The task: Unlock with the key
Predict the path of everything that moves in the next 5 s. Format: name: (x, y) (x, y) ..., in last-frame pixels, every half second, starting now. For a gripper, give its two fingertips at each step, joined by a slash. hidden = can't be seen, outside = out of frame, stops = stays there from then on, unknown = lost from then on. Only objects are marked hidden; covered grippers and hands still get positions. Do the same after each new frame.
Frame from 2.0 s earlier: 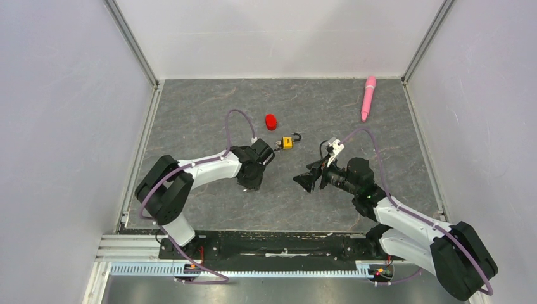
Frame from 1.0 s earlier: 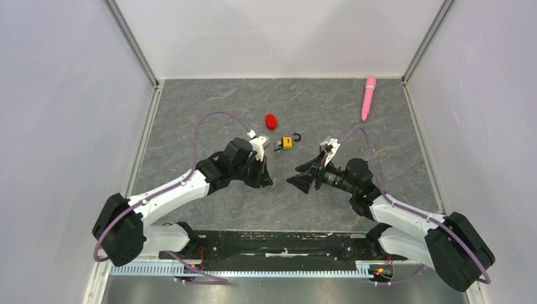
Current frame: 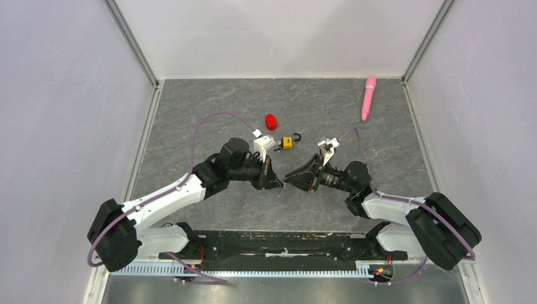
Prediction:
small silver keys: (284, 184) (284, 184) (286, 183) (289, 175) (286, 171) (287, 168) (286, 167) (289, 168) hidden hidden hidden
robot's left gripper: (283, 185)/(283, 185) (283, 184)/(283, 184) (278, 182)/(284, 184) (271, 183)/(281, 182) (269, 186)/(281, 185) (278, 175)/(289, 179) (282, 169)/(282, 169) (272, 169)/(278, 172) (247, 179)/(263, 179) (228, 178)/(244, 176) (225, 179)/(241, 176)
robot's right gripper: (284, 179)/(285, 176) (284, 180)/(285, 179) (286, 180)/(286, 179) (290, 171)/(290, 171) (289, 166)/(289, 165) (288, 164)/(288, 164) (290, 163)/(290, 163) (292, 163)/(292, 163) (293, 167)/(293, 167) (289, 178)/(290, 178) (277, 201)/(282, 194)

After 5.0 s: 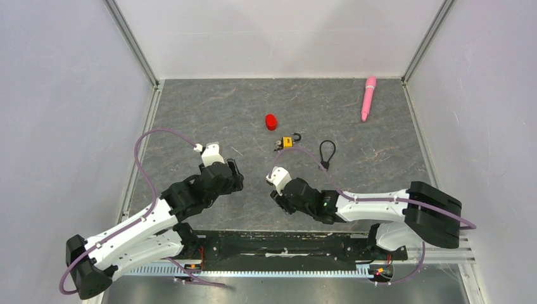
small silver keys: hidden (285, 201) (285, 201) hidden hidden hidden hidden hidden hidden (289, 207) (292, 212)
robot's left gripper: (225, 179)/(242, 176) (233, 185)/(249, 184) (226, 183)/(243, 182) (207, 176)/(225, 173) (206, 176)/(223, 173) (209, 180)/(226, 177) (211, 180)/(228, 178) (211, 180)/(228, 178) (223, 183)/(238, 182) (240, 188)/(253, 185) (242, 189)/(254, 185)
robot's right gripper: (277, 200)/(283, 194) (289, 197)/(296, 190) (283, 196)/(287, 187) (283, 203)/(285, 194) (285, 205)/(286, 203) (288, 200)/(288, 200) (287, 203)/(293, 196) (285, 206)/(290, 199) (288, 201)/(288, 201) (287, 195)/(288, 195) (291, 213)/(299, 205)

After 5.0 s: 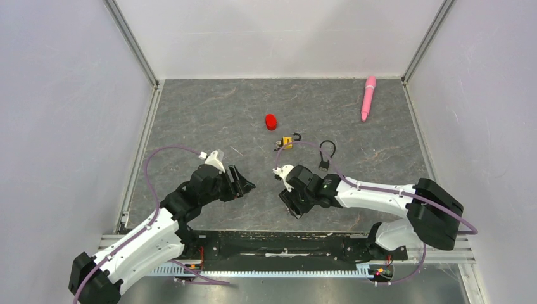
small silver keys: (293, 212) (293, 209) (294, 210) hidden hidden hidden (286, 194) (284, 174) stops
robot's left gripper: (241, 189)/(254, 185) (230, 187)/(244, 184) (207, 180)/(223, 176) (209, 180)/(225, 177) (225, 182)/(239, 179) (238, 183)/(250, 180) (252, 179)/(261, 174) (267, 175)/(273, 173) (276, 172)/(280, 174) (282, 173)/(284, 175) (285, 174)/(286, 175)
robot's right gripper: (292, 212)/(300, 203) (290, 207)/(294, 196) (290, 213)/(291, 202) (290, 208)/(290, 207) (292, 199)/(292, 199) (289, 193)/(289, 193) (286, 189)/(287, 188) (285, 172)/(286, 172) stops

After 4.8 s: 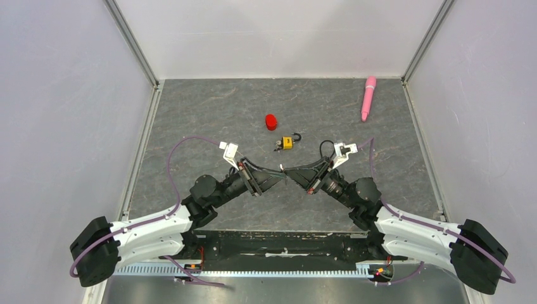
small silver keys: (283, 172) (283, 174) (280, 182) (280, 188) (280, 188) (280, 187) (279, 187) (281, 187) (282, 188) (282, 190) (277, 192)
robot's left gripper: (284, 173)/(286, 175) (285, 174)/(285, 174) (281, 183)/(281, 183) (280, 191)/(280, 191) (281, 189)/(281, 189) (279, 188)/(281, 190) (277, 183)/(279, 186) (282, 183)/(283, 186) (282, 183)/(284, 186) (283, 186)/(283, 186) (276, 188)/(276, 188)
robot's right gripper: (284, 169)/(284, 169) (284, 169)/(284, 169) (280, 165)/(284, 159) (277, 178)/(280, 172) (278, 181)/(279, 180) (279, 181)/(279, 181) (279, 180)/(279, 179) (279, 180)/(279, 179) (281, 177)/(281, 177) (281, 177)/(281, 177) (290, 157)/(309, 150)

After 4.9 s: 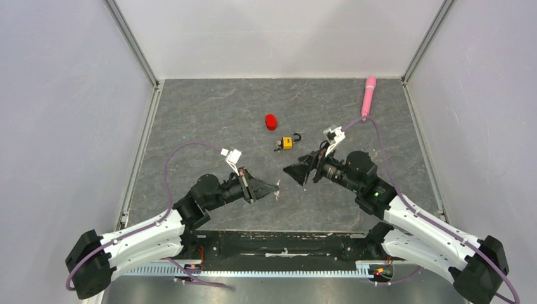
small silver keys: (278, 191) (272, 197) (269, 200) (270, 200) (272, 199) (278, 197) (290, 195) (300, 192) (300, 188) stops
black cable-loop padlock: (326, 155) (326, 155) (326, 155) (326, 155) (326, 155) (321, 156) (315, 157) (311, 156) stops
robot's left gripper: (278, 186)/(278, 186) (271, 194)/(271, 194) (270, 196)/(270, 196) (271, 197)/(271, 197) (272, 196)/(272, 196) (277, 194)/(277, 194) (293, 188)/(293, 188) (301, 188)/(301, 188) (301, 184)/(301, 184) stops
robot's right gripper: (285, 167)/(298, 158) (323, 154)/(347, 156) (324, 155)/(342, 158) (320, 160)/(334, 163) (320, 161)/(331, 164) (318, 162)/(325, 164) (308, 165)/(315, 168) (306, 162)/(312, 166) stops

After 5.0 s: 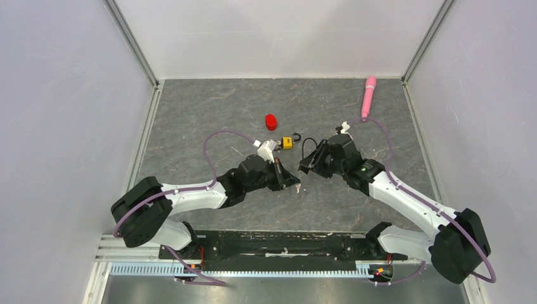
small silver keys: (299, 186) (298, 185) (297, 184) (297, 183) (297, 182) (296, 181) (293, 182) (292, 183) (290, 183) (283, 176) (279, 177)
black cable-loop padlock: (308, 155) (307, 155) (306, 155) (304, 155) (304, 154) (305, 154) (302, 154) (301, 154) (299, 153) (293, 151) (290, 155)
robot's left gripper: (299, 180)/(299, 180) (299, 179)/(299, 179) (299, 179)/(299, 179) (298, 178)/(298, 178) (297, 177)/(297, 177) (297, 177)/(297, 177) (294, 178)/(294, 178) (292, 176)/(292, 176) (291, 175)/(291, 175) (282, 170)/(282, 170) (279, 172)/(279, 172)
robot's right gripper: (303, 162)/(309, 166) (302, 162)/(308, 166) (302, 162)/(308, 166) (300, 162)/(306, 166) (300, 162)/(306, 165) (298, 162)/(305, 165) (296, 164)/(302, 167) (294, 163)/(300, 166) (292, 162)/(298, 165) (284, 161)/(290, 163) (281, 164)/(288, 166)

